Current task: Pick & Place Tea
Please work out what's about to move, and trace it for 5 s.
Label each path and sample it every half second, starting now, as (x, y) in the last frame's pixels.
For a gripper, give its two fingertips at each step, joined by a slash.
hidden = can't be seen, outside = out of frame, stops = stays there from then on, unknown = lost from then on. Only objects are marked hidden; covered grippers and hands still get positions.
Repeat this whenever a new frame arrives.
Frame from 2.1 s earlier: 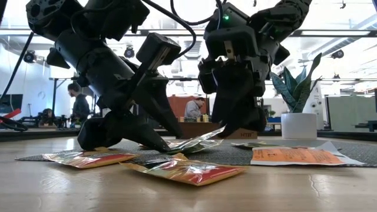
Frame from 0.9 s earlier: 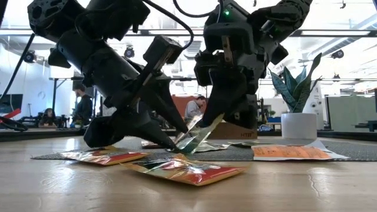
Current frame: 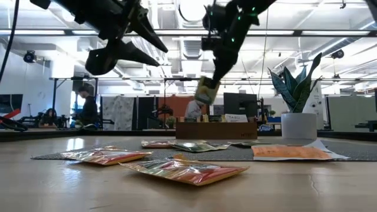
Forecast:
green tea packet: (207, 91) (214, 103) (213, 111) (213, 118) stops
robot's left gripper: (159, 64)/(167, 52) (157, 70)/(166, 59) stops
robot's right gripper: (212, 85)/(212, 85) (220, 99)/(220, 99) (219, 113)/(219, 113) (217, 112)/(216, 112) (218, 109)/(218, 109) (216, 89)/(217, 90) (210, 75)/(210, 77) (223, 46)/(222, 48) (246, 53)/(245, 55) (257, 55)/(256, 58) (271, 49)/(269, 54)

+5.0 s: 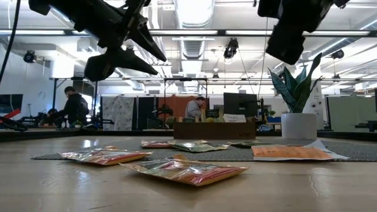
robot's left gripper: (157, 72)/(165, 60) (157, 72)/(165, 61) (157, 72)/(165, 61) (157, 71)/(165, 60) (160, 68)/(168, 56) (165, 64)/(173, 51) (165, 104)/(168, 99) (174, 127)/(174, 127) (184, 145)/(184, 145) (191, 145)/(191, 145) (190, 146)/(190, 146)
robot's right gripper: (270, 47)/(268, 53) (238, 38)/(239, 44) (225, 81)/(230, 86) (228, 113)/(233, 117) (237, 118)/(240, 122) (219, 113)/(225, 121) (220, 116)/(226, 124) (209, 122)/(218, 133) (208, 129)/(217, 140) (213, 130)/(220, 141) (218, 135)/(226, 144)

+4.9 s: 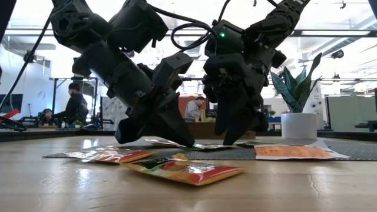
green tea packet: (206, 147) (206, 144) (207, 138) (199, 133) (203, 98) (216, 95) (213, 101) (215, 111) (214, 113) (213, 117) (213, 119)
robot's left gripper: (190, 146)/(190, 146) (189, 147)/(189, 147) (190, 146)/(190, 146) (196, 119)/(196, 119) (185, 75)/(186, 75) (183, 66)/(183, 66) (181, 68)/(181, 68) (181, 68)/(181, 68) stops
robot's right gripper: (218, 135)/(225, 144) (223, 136)/(230, 145) (211, 127)/(215, 134) (209, 124)/(209, 124) (211, 85)/(211, 85) (219, 87)/(219, 87) (220, 92)/(220, 92) (217, 107)/(217, 107) (215, 103)/(215, 103) (215, 110)/(215, 110) (218, 112)/(217, 112)

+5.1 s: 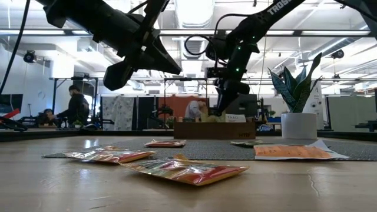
green tea packet: (252, 144) (252, 144) (252, 144) (252, 144) (252, 144) (252, 144) (252, 144) (252, 144) (251, 144) (247, 144) (244, 144)
red tea packet: (166, 144) (166, 144) (166, 144) (166, 144) (166, 144) (166, 144) (166, 144) (166, 144) (165, 144) (161, 144) (157, 144)
orange and white tea packet: (296, 151) (296, 151) (296, 151) (296, 151) (296, 151) (296, 151) (296, 151) (296, 151) (295, 151) (291, 152) (287, 152)
red and yellow foil tea packet: (110, 155) (110, 155) (110, 155) (110, 155) (110, 155) (110, 155) (110, 155) (110, 155) (108, 155) (102, 155) (97, 155)
robot's left gripper: (179, 71)/(179, 71) (179, 69)/(179, 69) (179, 69)/(179, 69) (178, 69)/(178, 69) (173, 76)/(173, 76) (173, 76)/(173, 76) (173, 76)/(173, 76) (179, 84)/(179, 84) (218, 98)/(219, 98) (261, 102)/(261, 102) (254, 134)/(254, 134)
robot's right gripper: (219, 112)/(218, 112) (220, 105)/(219, 104) (223, 85)/(223, 87) (246, 95)/(244, 99) (278, 129)/(276, 132) (264, 123)/(263, 126) (254, 124)/(254, 126) (263, 133)/(263, 135) (257, 130)/(258, 134) (278, 139)/(279, 143) (261, 133)/(263, 138)

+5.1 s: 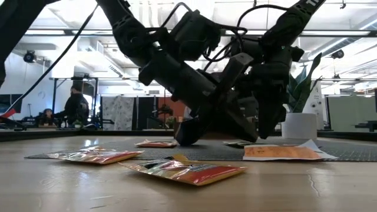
green tea packet: (243, 144) (243, 144) hidden (236, 144) (236, 144) (235, 143) (235, 135) (236, 127) (220, 97) (215, 109) (213, 116)
orange and white tea packet: (286, 152) (278, 151) (264, 151) (263, 154) (263, 154) (260, 154) (258, 154) stops
red and yellow foil tea packet: (95, 155) (87, 155) (73, 155) (67, 155) (67, 156) (65, 156) stops
robot's left gripper: (253, 139)/(253, 139) (252, 146)/(252, 146) (249, 150)/(249, 150) (248, 150)/(248, 150) (248, 151)/(248, 151) (245, 153)/(245, 153) (245, 154)/(245, 154) (243, 125)/(243, 125) (202, 67)/(202, 67) (186, 67)/(186, 67) (181, 68)/(181, 68)
robot's right gripper: (262, 133)/(263, 138) (250, 137)/(251, 141) (253, 137)/(254, 143) (243, 134)/(244, 139) (232, 124)/(233, 129) (239, 140)/(240, 144) (244, 136)/(243, 140) (235, 119)/(235, 119) (219, 87)/(219, 87) (213, 103)/(213, 103) (213, 112)/(213, 112)

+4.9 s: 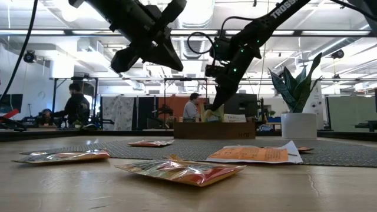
green tea packet: (213, 115) (215, 119) (217, 120) (219, 121) stops
robot's left gripper: (181, 68)/(181, 68) (181, 69)/(181, 69) (181, 69)/(181, 69) (177, 75)/(177, 75) (177, 75)/(177, 75) (151, 110)/(151, 110) (142, 130)/(142, 130) (134, 144)/(134, 144) (136, 144)/(136, 144) stops
robot's right gripper: (212, 110)/(212, 110) (214, 116)/(214, 116) (222, 119)/(222, 119) (223, 120)/(224, 120) (229, 115)/(230, 115) (223, 79)/(222, 83) (197, 92)/(198, 96) (187, 127)/(192, 133) (179, 123)/(185, 130) (166, 128)/(173, 137) (162, 124)/(167, 132)

